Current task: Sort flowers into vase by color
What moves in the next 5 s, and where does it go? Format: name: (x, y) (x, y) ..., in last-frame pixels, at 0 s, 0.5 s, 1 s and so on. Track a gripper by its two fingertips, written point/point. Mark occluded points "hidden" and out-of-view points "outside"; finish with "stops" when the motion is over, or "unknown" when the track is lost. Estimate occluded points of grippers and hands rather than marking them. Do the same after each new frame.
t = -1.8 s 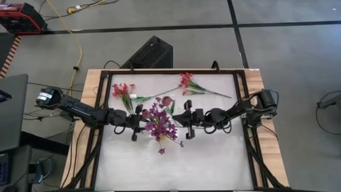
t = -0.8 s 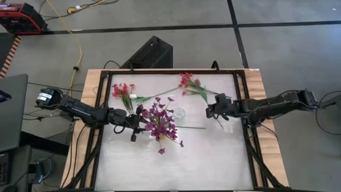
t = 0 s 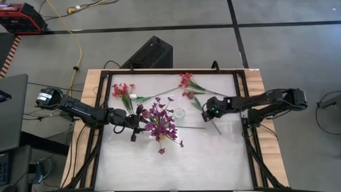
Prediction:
purple tulip: (202, 110) (202, 110) (196, 106) (188, 118) (180, 140) (172, 145) (169, 134) (166, 134) (161, 129) (157, 120) (157, 121)
purple flower bunch: (161, 123) (161, 123) (161, 123) (161, 123) (161, 123) (161, 122) (160, 121) (158, 120) (155, 119) (152, 117) (152, 117)
robot's right gripper: (206, 115)/(209, 114) (205, 118)/(208, 115) (204, 116)/(204, 116) (189, 109)/(189, 109) (181, 154)/(181, 154) (166, 133)/(166, 133) (166, 129)/(166, 129) (164, 128)/(164, 128) (161, 127)/(161, 127) (158, 121)/(158, 121) (157, 125)/(157, 124)

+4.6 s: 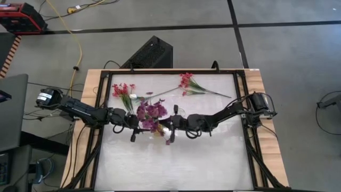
red flower bunch: (198, 87) (198, 87) (198, 87) (198, 87) (198, 87) (198, 87) (198, 87) (190, 80) (202, 75) (198, 81) (192, 87)
robot's left gripper: (153, 126)/(152, 130) (153, 125)/(152, 130) (153, 126)/(152, 130) (153, 126)/(152, 130) (153, 126)/(152, 130) (153, 126)/(152, 130) (151, 125)/(150, 130) (139, 116)/(139, 120) (134, 110)/(135, 114) stops
robot's right gripper: (157, 121)/(157, 121) (157, 125)/(157, 123) (161, 126)/(161, 122) (183, 129)/(183, 121) (203, 110)/(205, 103) (212, 98)/(214, 92) (212, 97)/(214, 92) (206, 92)/(206, 92) (196, 92)/(196, 92) (186, 103)/(186, 102) (182, 105)/(182, 105)

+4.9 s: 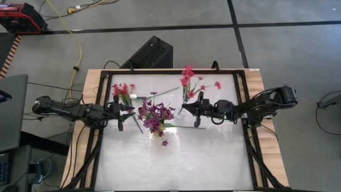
red flower bunch: (192, 87) (193, 85) (190, 87) (194, 97) (196, 99) stops
red flower bunch: (127, 102) (127, 102) (127, 102) (127, 102) (127, 102) (127, 102) (128, 102) (129, 101) (130, 101) (131, 100) (140, 104)
white tulip: (153, 95) (153, 95) (153, 95) (153, 95) (153, 95) (153, 95) (153, 95) (153, 95) (153, 95) (155, 95) (161, 99)
robot's left gripper: (135, 109)/(135, 113) (135, 109)/(135, 113) (135, 109)/(135, 113) (135, 109)/(135, 113) (135, 109)/(135, 113) (131, 111)/(133, 113) (127, 114)/(129, 114) (133, 113)/(135, 113) (135, 111)/(137, 111) (137, 109)/(140, 109) (138, 110)/(138, 110)
robot's right gripper: (182, 105)/(182, 105) (183, 103)/(183, 103) (181, 107)/(182, 105) (181, 113)/(182, 106) (192, 116)/(194, 109) (201, 122)/(202, 114) (200, 128)/(200, 119) stops

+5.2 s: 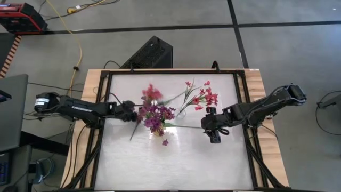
red flower bunch: (145, 107) (136, 87) (126, 68) (138, 56) (182, 56) (217, 65) (220, 65) (219, 73) (228, 67) (214, 87) (191, 84)
white tulip: (164, 102) (167, 103) (171, 104) stops
robot's left gripper: (140, 117)/(140, 117) (140, 107)/(140, 107) (124, 84)/(124, 84) (109, 75)/(109, 75) (145, 69)/(145, 69) (177, 74)/(177, 74) (184, 76)/(184, 76) (184, 73)/(184, 73) (163, 63)/(164, 67) (147, 84)/(148, 87) (141, 92)/(142, 94)
robot's right gripper: (204, 132)/(203, 124) (204, 137)/(202, 128) (203, 139)/(201, 131) (194, 138)/(191, 128) (187, 92)/(188, 80) (186, 83)/(186, 72) (188, 83)/(187, 72) (188, 78)/(188, 73) (198, 70)/(199, 70) (193, 89)/(193, 89) (179, 91)/(179, 90)

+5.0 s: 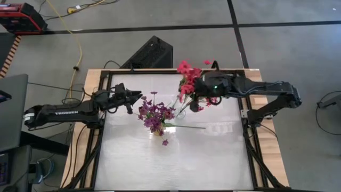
red flower bunch: (191, 84) (186, 90) (182, 94) (182, 96) (184, 94) (182, 93) stops
robot's left gripper: (141, 92)/(142, 94) (142, 93)/(142, 95) (142, 95)/(143, 97) (142, 95)/(143, 97) (142, 95)/(143, 97) (143, 96)/(143, 98) (144, 102)/(144, 105) (143, 107)/(144, 109) (143, 113)/(144, 116) stops
robot's right gripper: (179, 91)/(179, 90) (174, 100)/(174, 99) (175, 102)/(175, 101) (177, 105)/(178, 102) (188, 106)/(190, 97) (198, 93)/(200, 83) (197, 122)/(196, 111) (203, 160)/(205, 149) (187, 149)/(190, 139) (180, 130)/(181, 122) (181, 130)/(182, 123)

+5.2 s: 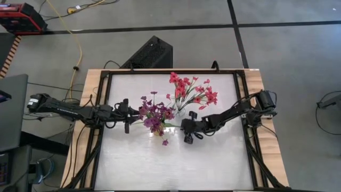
white tulip: (178, 126) (187, 133) (192, 142) (193, 145) (193, 145) (192, 143) (192, 133) (189, 123) (177, 118) (175, 108) (174, 108)
robot's right gripper: (182, 131)/(182, 127) (191, 135)/(191, 135) (197, 144)/(197, 143) (197, 150)/(199, 145) (193, 149)/(195, 144) (194, 150)/(195, 147) (194, 139)/(194, 139) (191, 124)/(191, 124) (178, 120)/(178, 120) (173, 108)/(173, 108) (174, 106)/(174, 106)

